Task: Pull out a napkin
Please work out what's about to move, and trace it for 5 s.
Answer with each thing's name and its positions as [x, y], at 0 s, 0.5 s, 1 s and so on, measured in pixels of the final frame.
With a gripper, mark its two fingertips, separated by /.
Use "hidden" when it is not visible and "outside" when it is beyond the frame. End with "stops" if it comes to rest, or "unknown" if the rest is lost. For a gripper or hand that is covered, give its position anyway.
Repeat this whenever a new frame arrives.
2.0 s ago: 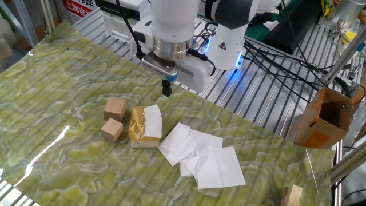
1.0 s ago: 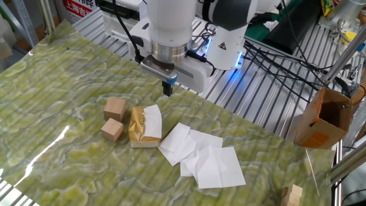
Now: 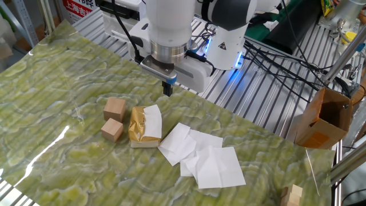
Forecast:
gripper: [168, 94]/[168, 94] [167, 94]/[167, 94] [167, 93]/[167, 93] [166, 92]/[166, 92] [166, 92]/[166, 92] [165, 94]/[165, 94] [165, 96]/[165, 96] [165, 96]/[165, 96] [165, 96]/[165, 96] [152, 102]/[176, 117] [150, 113]/[173, 126]

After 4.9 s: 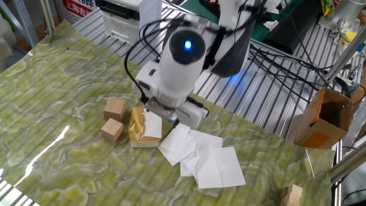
white napkin: [152, 121] [152, 121] [152, 121] [152, 121] [152, 122] [152, 123] [152, 124] [152, 122] [153, 120] [157, 116] [161, 118]
gold napkin pack: [145, 127] [145, 127] [145, 127] [145, 127] [145, 127] [145, 127] [145, 127] [147, 128] [152, 131] [158, 127] [162, 126]
gripper: [150, 111]/[174, 124] [146, 119]/[168, 132] [143, 122]/[166, 134] [143, 123]/[166, 134] [143, 123]/[166, 134] [143, 123]/[166, 134] [154, 129]/[155, 129] [155, 124]/[155, 124] [153, 113]/[153, 113] [158, 104]/[158, 104] [164, 99]/[164, 99]

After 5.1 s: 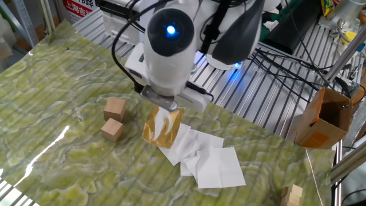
white napkin: [162, 118] [161, 119] [155, 118] [147, 114] [159, 117] [159, 116] [156, 113] stops
gold napkin pack: [163, 126] [162, 127] [155, 126] [146, 122] [164, 128] [164, 127] [158, 123] [155, 121] [155, 122] [156, 122] [156, 127]
gripper: [166, 100]/[166, 100] [167, 101]/[167, 101] [159, 100]/[159, 100] [151, 96]/[151, 96] [161, 95]/[161, 95] [167, 97]/[167, 97] [163, 94]/[163, 94] [161, 93]/[161, 93] [159, 93]/[159, 93] [156, 93]/[156, 93] [155, 94]/[155, 94]

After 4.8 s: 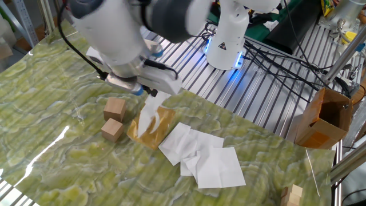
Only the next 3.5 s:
white napkin: [150, 111] [160, 113] [170, 116] [176, 123] [181, 130] [187, 137] [182, 150] [178, 157]
gold napkin pack: [151, 127] [162, 126] [169, 139] stops
gripper: [153, 94]/[153, 94] [163, 96]/[163, 96] [182, 100]/[182, 100] [196, 104]/[196, 104] [205, 108]/[205, 108] stops

